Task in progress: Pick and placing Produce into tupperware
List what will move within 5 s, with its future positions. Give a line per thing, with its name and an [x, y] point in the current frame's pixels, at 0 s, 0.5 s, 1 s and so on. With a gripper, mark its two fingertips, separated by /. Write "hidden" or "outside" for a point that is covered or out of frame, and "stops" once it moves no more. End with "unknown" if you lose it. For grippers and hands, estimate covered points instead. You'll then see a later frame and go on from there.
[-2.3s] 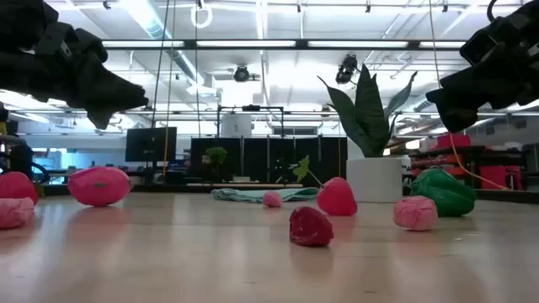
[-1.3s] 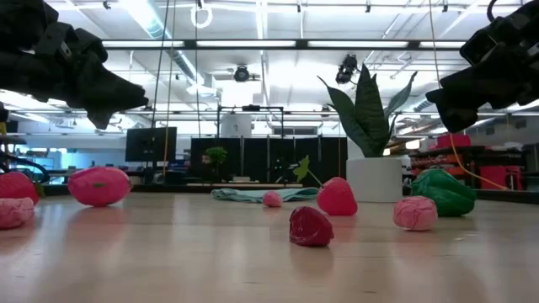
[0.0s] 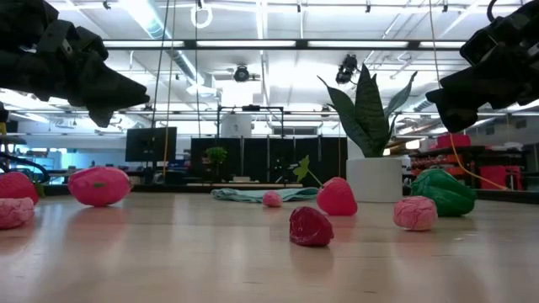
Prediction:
pink dragon fruit: [99, 186] [99, 186] [99, 186] [99, 186] [98, 186] [96, 187] [116, 178] [225, 112] [354, 33] hidden hidden
robot's left gripper: [154, 98]/[151, 91] [133, 77]/[130, 64] [118, 97]/[128, 79] [100, 142]/[114, 132] [111, 168]/[126, 158] [101, 191]/[115, 188] [114, 198]/[123, 195] [277, 79]/[282, 52] [375, 48]/[384, 13] outside outside
robot's right gripper: [441, 83]/[427, 95] [441, 83]/[427, 96] [441, 83]/[427, 95] [440, 77]/[426, 92] [440, 79]/[427, 94] [440, 80]/[427, 95] [440, 81]/[427, 96] [440, 82]/[426, 95] [429, 93]/[419, 104] [420, 101]/[414, 112] [418, 101]/[414, 114]

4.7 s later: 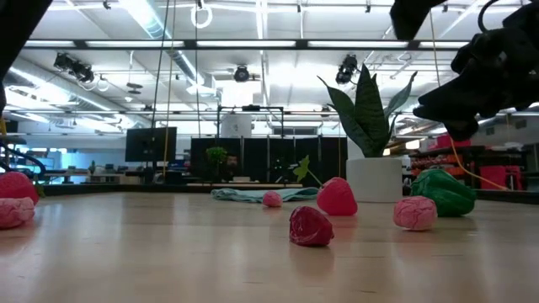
robot's right gripper: [419, 101]/[413, 113] [413, 102]/[410, 114] [409, 115]/[409, 126] [410, 117]/[409, 128] [410, 116]/[409, 128] [410, 117]/[409, 128] [410, 116]/[409, 128] [410, 116]/[409, 128] [407, 109]/[407, 121] [407, 52]/[402, 70] [398, 6]/[390, 27]

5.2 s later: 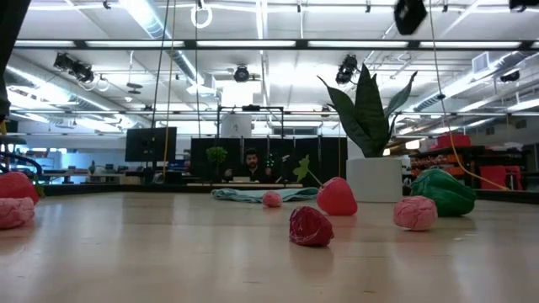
green bell pepper: [443, 193] [443, 193] [443, 193] [443, 193] [443, 193] [440, 192] [434, 191] [456, 117] [490, 35] hidden hidden
robot's left gripper: outside [241, 35]/[238, 20] [239, 59]/[235, 50] [238, 23]/[235, 13] [239, 24]/[236, 14] [238, 24]/[236, 14] [237, 26]/[234, 15] [237, 27]/[234, 15] [236, 28]/[233, 17] [231, 34]/[229, 23] [231, 34]/[229, 23]
robot's right gripper: outside [345, 6]/[342, 23] [346, 54]/[349, 71] [412, 128]/[409, 136] [431, 160]/[421, 163] [446, 209]/[429, 200] [425, 209]/[420, 202] [420, 132]/[425, 146] outside outside outside

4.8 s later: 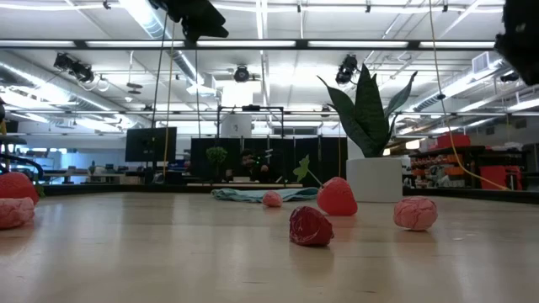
red radish with green leaves: [334, 194] [334, 194] [334, 194] [334, 194] [334, 194] [334, 194] [334, 194] [334, 194] [334, 194] [334, 193] [353, 161]
robot's left gripper: [231, 34]/[229, 23] [230, 36]/[227, 25] [227, 41]/[222, 30] [227, 51]/[222, 42] [228, 58]/[223, 50] [234, 53]/[229, 44] [225, 58]/[219, 49] stops
robot's right gripper: outside outside outside outside outside outside [329, 99]/[338, 116] [304, 149]/[311, 152] [298, 169]/[305, 170] [302, 172]/[307, 172] [310, 159]/[310, 159]

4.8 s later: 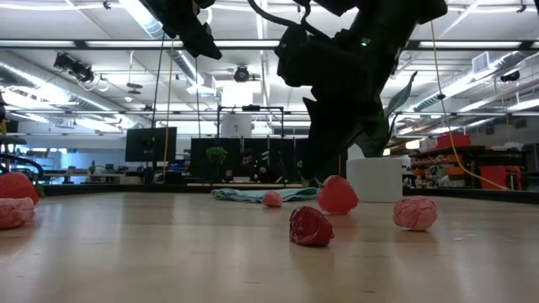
red radish with green leaves: [334, 192] [381, 115] hidden hidden hidden hidden hidden hidden hidden hidden hidden
robot's left gripper: [225, 57]/[219, 48] [225, 56]/[219, 48] [224, 57]/[219, 47] [223, 57]/[220, 47] [223, 57]/[220, 47] [223, 57]/[220, 48] [192, 74]/[191, 64] [123, 138]/[125, 128] [92, 162]/[94, 150] [98, 169]/[101, 160] [85, 172]/[88, 166]
robot's right gripper: [304, 173]/[305, 173] [365, 90]/[365, 90] outside outside outside outside [422, 23]/[429, 32] [378, 6]/[385, 11] [373, 20]/[379, 22] [371, 34]/[378, 34] [371, 40]/[378, 41]

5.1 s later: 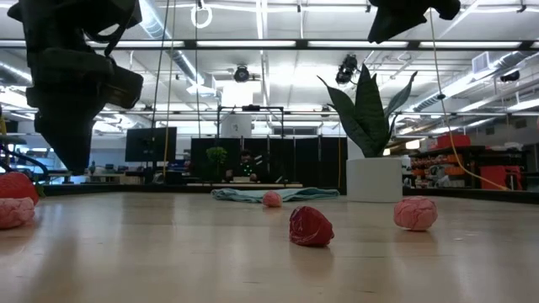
red radish with green leaves: [17, 190] [17, 190] [24, 190] [165, 114] [287, 41] [358, 4] hidden hidden hidden hidden hidden
robot's left gripper: [87, 172]/[91, 166] [64, 196]/[67, 194] [82, 193]/[82, 193] [185, 135]/[185, 135] [295, 4]/[295, 4] outside outside outside outside [257, 102]/[256, 101] [208, 21]/[209, 19]
robot's right gripper: [371, 41]/[378, 42] [371, 40]/[377, 41] [371, 42]/[377, 42] [369, 53]/[373, 54] [383, 34]/[386, 36] [384, 27]/[388, 31] [386, 28]/[388, 31] [386, 28]/[388, 31] [391, 15]/[394, 19] outside outside

